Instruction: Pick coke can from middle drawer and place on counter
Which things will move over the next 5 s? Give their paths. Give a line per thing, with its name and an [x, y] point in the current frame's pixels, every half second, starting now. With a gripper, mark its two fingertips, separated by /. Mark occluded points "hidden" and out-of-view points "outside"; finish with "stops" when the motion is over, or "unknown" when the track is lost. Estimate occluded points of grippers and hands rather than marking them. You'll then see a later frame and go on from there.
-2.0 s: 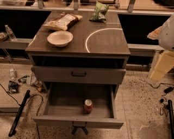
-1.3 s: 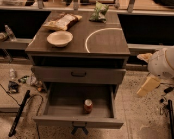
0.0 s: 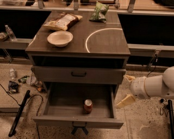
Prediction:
robot gripper with yellow fingers: [116, 107]/[124, 76] [107, 110]/[118, 83] [104, 110]/[115, 85] [99, 111]/[109, 87] [94, 111]/[105, 89] [91, 111]/[103, 90] [88, 110]/[100, 89] [84, 111]/[97, 90] [82, 113]/[94, 93] [83, 110]/[90, 97] [84, 107]/[89, 99]

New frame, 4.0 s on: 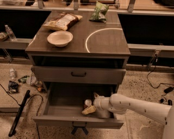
red coke can: [88, 106] [88, 106] [88, 104] [90, 104] [96, 99] [104, 93] [111, 86] [113, 84] [119, 70] [123, 59] [124, 48]
robot gripper with yellow fingers: [82, 113]/[94, 93] [83, 110]/[90, 97] [84, 107]/[89, 99] [85, 107]/[91, 99] [91, 103]/[97, 94] [98, 97]/[105, 87] [105, 91]/[114, 81] [106, 88]/[115, 78] [112, 75]/[123, 64] [115, 64]/[127, 52] [116, 53]/[128, 40]

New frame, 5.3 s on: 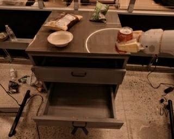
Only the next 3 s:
red coke can: [124, 40] [116, 31] [110, 28] [104, 28] [101, 30] stops
robot gripper with yellow fingers: [116, 45]/[129, 33] [110, 36]/[120, 24] [104, 32]/[113, 21] [99, 32]/[107, 22] [96, 33]/[103, 24] [97, 35]/[105, 24] [100, 40]/[110, 25]

